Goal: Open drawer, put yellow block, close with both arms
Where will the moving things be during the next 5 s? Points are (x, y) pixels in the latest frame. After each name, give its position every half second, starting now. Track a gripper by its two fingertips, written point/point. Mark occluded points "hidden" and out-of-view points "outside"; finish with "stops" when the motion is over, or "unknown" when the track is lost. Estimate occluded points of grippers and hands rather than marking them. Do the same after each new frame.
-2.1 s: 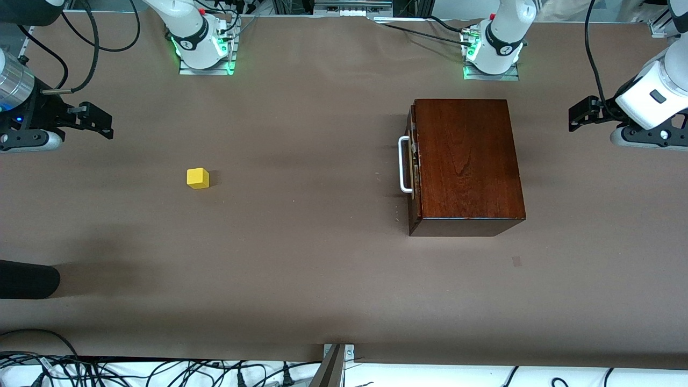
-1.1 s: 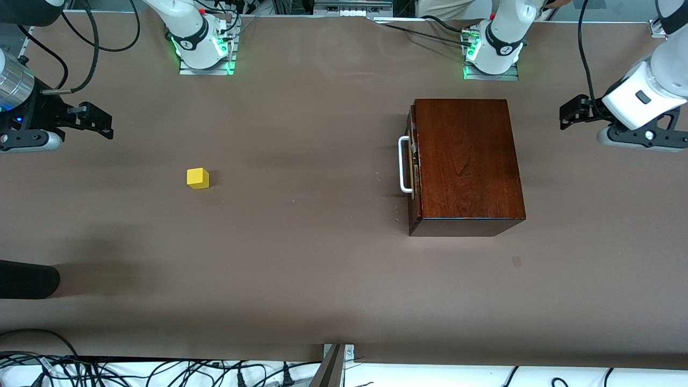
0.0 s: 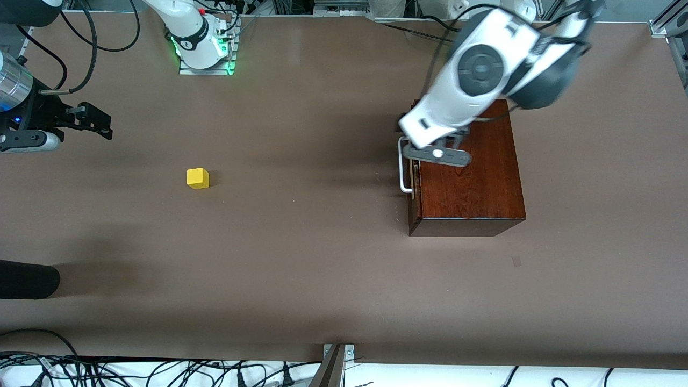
wooden drawer with white handle: (457, 166) (457, 166) (457, 166) (457, 166) (443, 166) (418, 166) (400, 166) stops
robot's left gripper: (407, 133)/(443, 139) (369, 139)/(402, 141) (373, 152)/(404, 154) (373, 159)/(402, 160) (358, 160)/(387, 158) (330, 156)/(360, 157) (302, 148)/(333, 149) (320, 150)/(354, 148) (402, 150)/(441, 149) (505, 169)/(548, 172) (558, 162)/(602, 165)
robot's right gripper: (65, 137)/(109, 135) (64, 137)/(109, 136) (66, 138)/(110, 136) (64, 139)/(107, 137) (63, 142)/(106, 140) (61, 141)/(104, 140) (61, 141)/(104, 140) (61, 141)/(104, 140) (71, 143)/(113, 140) (106, 162)/(144, 158) (134, 169)/(169, 166)

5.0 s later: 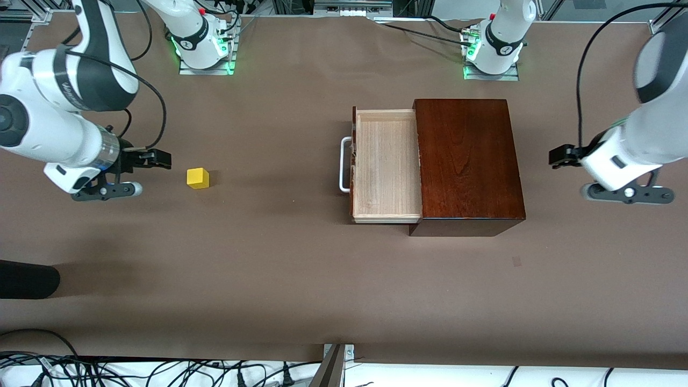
robot's left gripper: (556, 163)/(600, 166) (587, 148)/(632, 152) (596, 144)/(642, 144) (589, 142)/(635, 141) (588, 138)/(635, 137) (573, 129)/(618, 131) (549, 128)/(594, 132) (538, 128)/(583, 133) (535, 130)/(579, 135) (525, 132)/(568, 138) (503, 162)/(543, 169)
robot's right gripper: (133, 169)/(167, 165) (152, 173)/(183, 171) (168, 176)/(197, 173) (176, 179)/(204, 177) (183, 180)/(207, 178) (191, 183)/(207, 180) (202, 187)/(219, 182) (239, 181)/(257, 172) (289, 171)/(305, 159) (340, 158)/(352, 143) (369, 152)/(377, 137)

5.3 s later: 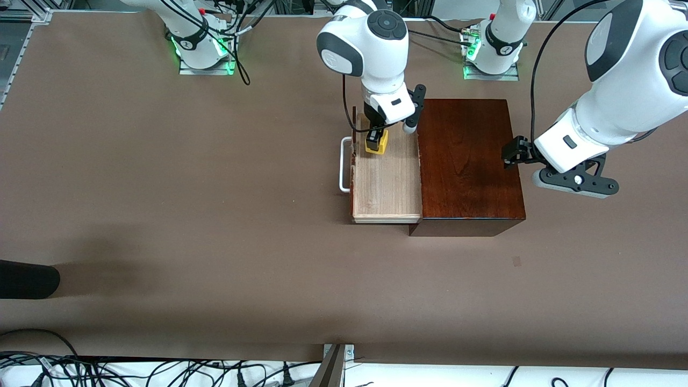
yellow block: (376, 142) (376, 148) (371, 155) (370, 157) stops
robot's left gripper: (507, 164)/(548, 172) (510, 166)/(551, 173) (507, 165)/(549, 173) (507, 165)/(548, 173) (506, 164)/(547, 172) (507, 164)/(548, 172) (465, 157)/(502, 169) (393, 123)/(419, 148) (323, 108)/(340, 138) (320, 137)/(324, 167) (330, 139)/(329, 168)
robot's right gripper: (374, 150)/(380, 135) (376, 156)/(378, 140) (372, 162)/(373, 146) (368, 167)/(369, 152) (364, 178)/(368, 150) (288, 206)/(309, 175) (188, 183)/(230, 157) (112, 139)/(158, 122) (72, 133)/(114, 122) (59, 133)/(102, 124) (55, 142)/(99, 134)

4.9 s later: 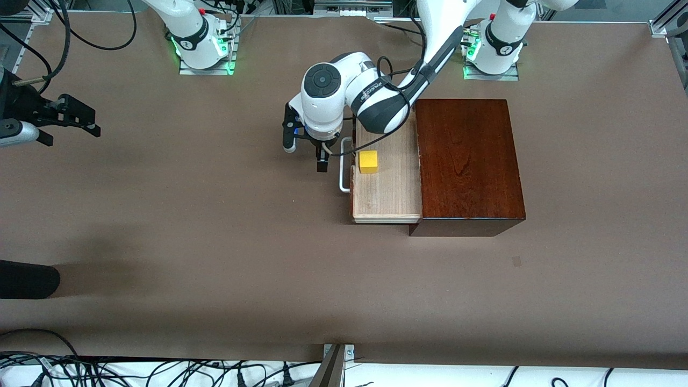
yellow block: (368, 161) (384, 161) (400, 161) hidden hidden hidden hidden hidden hidden hidden hidden
wooden drawer with white handle: (398, 166) (413, 166) (429, 166) (445, 166) (458, 166) stops
robot's left gripper: (324, 139)/(323, 167) (350, 141)/(349, 169) (376, 142)/(375, 172) (402, 150)/(404, 181) (411, 151)/(414, 182) (408, 152)/(411, 184) (448, 155)/(461, 191) (509, 169)/(535, 205) (529, 147)/(571, 170) (559, 133)/(605, 142) (562, 136)/(609, 140)
robot's right gripper: (54, 141)/(97, 133) (64, 142)/(107, 133) (68, 142)/(112, 133) (70, 143)/(113, 134) (70, 144)/(114, 134) (72, 147)/(116, 137) stops

